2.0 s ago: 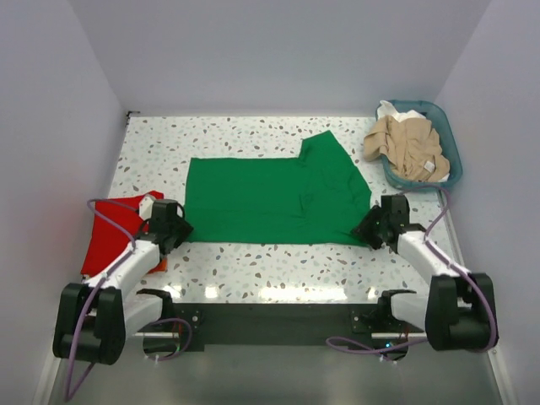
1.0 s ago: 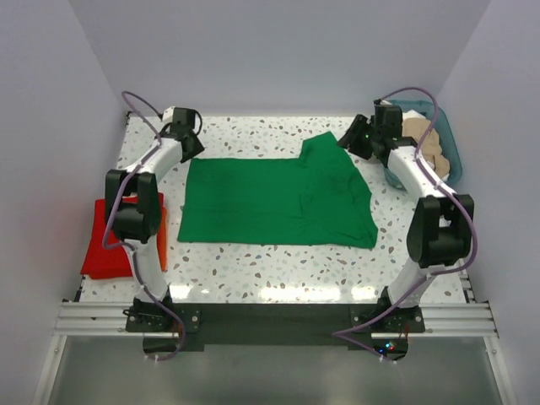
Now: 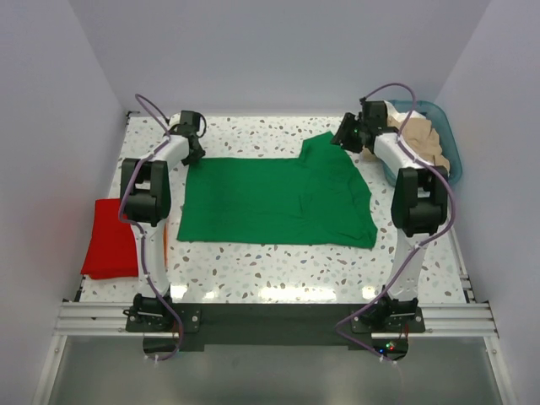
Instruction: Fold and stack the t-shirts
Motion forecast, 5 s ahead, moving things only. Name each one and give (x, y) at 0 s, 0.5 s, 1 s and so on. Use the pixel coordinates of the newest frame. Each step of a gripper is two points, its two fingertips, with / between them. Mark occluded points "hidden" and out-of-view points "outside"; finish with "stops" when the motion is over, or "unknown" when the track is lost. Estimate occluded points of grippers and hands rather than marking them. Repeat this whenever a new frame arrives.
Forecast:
robot's left gripper: (189, 161)/(196, 158) (191, 160)/(193, 159) (190, 160)/(194, 158) (188, 161)/(197, 157) (187, 157)/(198, 152) (184, 145)/(195, 140) (187, 153)/(195, 149) (188, 154)/(194, 151) (191, 155)/(193, 155) stops
robot's right gripper: (332, 142)/(342, 146) (333, 135)/(342, 139) (322, 136)/(333, 139) (327, 133)/(338, 135) (330, 134)/(333, 134) (333, 135)/(333, 135) (340, 138)/(341, 138) (342, 137)/(342, 137) (343, 131)/(343, 131) (345, 129)/(345, 129) (351, 128)/(351, 129)

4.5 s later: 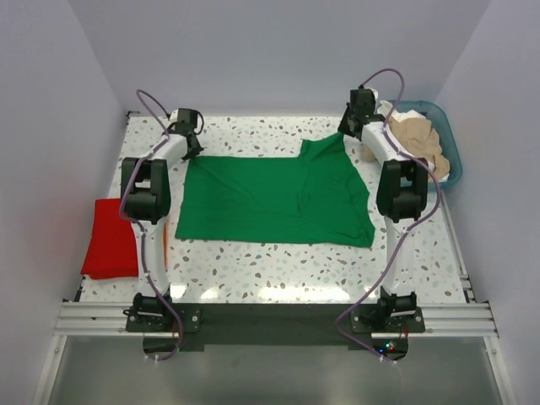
green t-shirt: (278, 197) (278, 197) (278, 197) (278, 197) (278, 196) (278, 196) (277, 199) (277, 208) (277, 211) stops
robot's left gripper: (192, 155)/(192, 155) (191, 155)/(191, 155) (191, 156)/(191, 156) (191, 156)/(191, 156) (191, 156)/(191, 156) (189, 157)/(189, 157) (186, 161)/(186, 161) (185, 181)/(185, 181) (183, 190)/(183, 190) (183, 196)/(183, 196) (181, 200)/(184, 198)
robot's right gripper: (345, 129)/(345, 129) (351, 128)/(352, 128) (339, 135)/(346, 138) (337, 138)/(344, 142) (338, 140)/(339, 140) (346, 127)/(346, 127) (352, 146)/(352, 147) (356, 180)/(357, 180) (356, 194)/(356, 194) (356, 205)/(356, 205) (354, 212)/(354, 212)

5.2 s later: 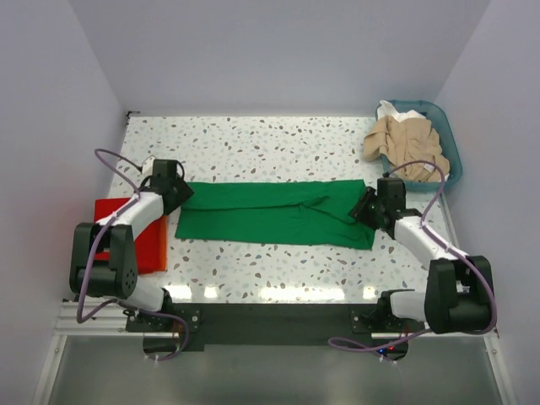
robot's left gripper: (175, 205)/(188, 194) (187, 196)/(201, 186) (190, 189)/(205, 180) (191, 189)/(205, 180) (192, 189)/(206, 180) (193, 190)/(207, 181) (194, 190)/(208, 182) (194, 190)/(208, 182) (194, 191)/(208, 182) (194, 194)/(208, 185) (213, 204)/(227, 197)
robot's right gripper: (350, 213)/(359, 218) (327, 188)/(341, 192) (321, 189)/(331, 190) (312, 217)/(312, 217) (306, 213)/(310, 213) (310, 216)/(315, 216) (312, 215)/(318, 214) (315, 214)/(315, 214) (303, 212)/(303, 212) (294, 217)/(302, 217) (328, 205)/(340, 210)

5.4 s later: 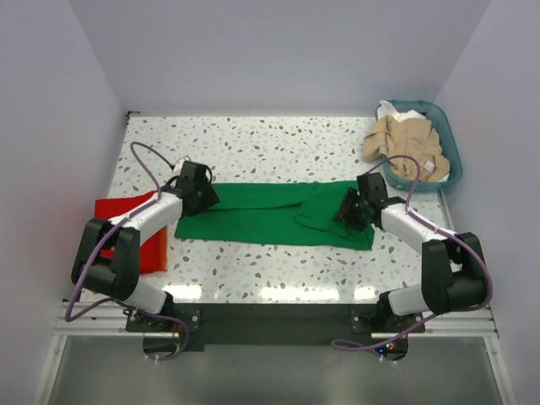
robot's left gripper: (201, 208)/(215, 200) (187, 213)/(200, 203) (189, 211)/(195, 206) (192, 200)/(192, 200) (192, 197)/(192, 197) (193, 194)/(193, 194) (193, 174)/(193, 174) (193, 158)/(193, 158) (194, 158)/(194, 158) (192, 170)/(192, 170) (190, 180)/(190, 180)
robot's right gripper: (334, 218)/(345, 224) (336, 216)/(347, 222) (347, 212)/(357, 219) (347, 213)/(357, 220) (346, 220)/(354, 225) (346, 222)/(346, 222) (347, 187)/(347, 187) (347, 161)/(347, 161) (345, 167)/(345, 167) (348, 180)/(348, 180) (350, 191)/(350, 191)

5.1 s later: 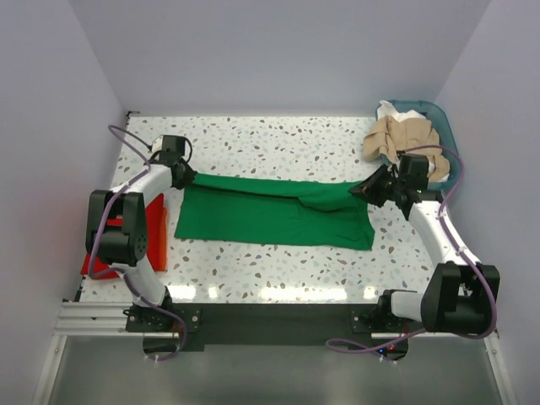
robot's left gripper: (189, 180)/(189, 180) (188, 187)/(188, 187) (188, 194)/(188, 194) (181, 202)/(191, 193) (189, 201)/(199, 192) (199, 200)/(208, 193) (216, 210)/(220, 208) (222, 215)/(224, 214) (247, 242)/(250, 240) (285, 241)/(293, 240) (254, 222)/(262, 220)
robot's right gripper: (350, 190)/(350, 191) (351, 197)/(351, 197) (352, 208)/(352, 208) (359, 214)/(366, 219) (328, 217)/(338, 218) (321, 225)/(333, 224) (326, 213)/(338, 215) (325, 204)/(335, 208) (300, 154)/(310, 155) (281, 141)/(298, 142) (294, 145)/(311, 148)

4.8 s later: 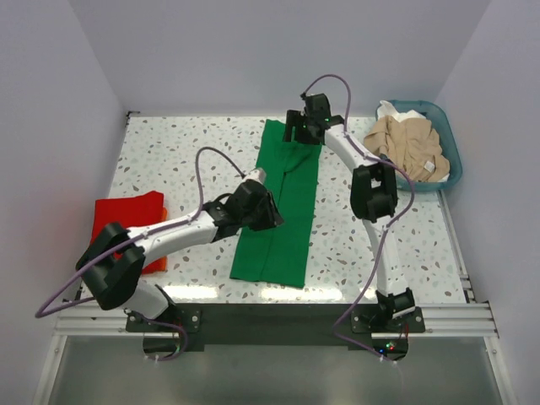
green t-shirt: (279, 203) (279, 203) (279, 203) (280, 203) (285, 203) (288, 203) (288, 203) (289, 203) (289, 203) (289, 188) (289, 178)
robot's left gripper: (274, 222)/(282, 221) (235, 244)/(245, 242) (229, 254)/(240, 251) (229, 254)/(240, 252) (235, 261)/(246, 259) (244, 269)/(253, 268) (248, 278)/(255, 277) (251, 283)/(254, 283) (249, 282)/(249, 282) (266, 235)/(266, 235) (268, 190)/(269, 190)
robot's right gripper: (284, 139)/(302, 141) (299, 197)/(314, 200) (293, 237)/(305, 238) (290, 249)/(302, 249) (302, 246)/(313, 247) (310, 244)/(323, 246) (319, 268)/(330, 270) (313, 281)/(321, 284) (320, 285)/(320, 285) (313, 239)/(314, 240) (308, 195)/(308, 195)

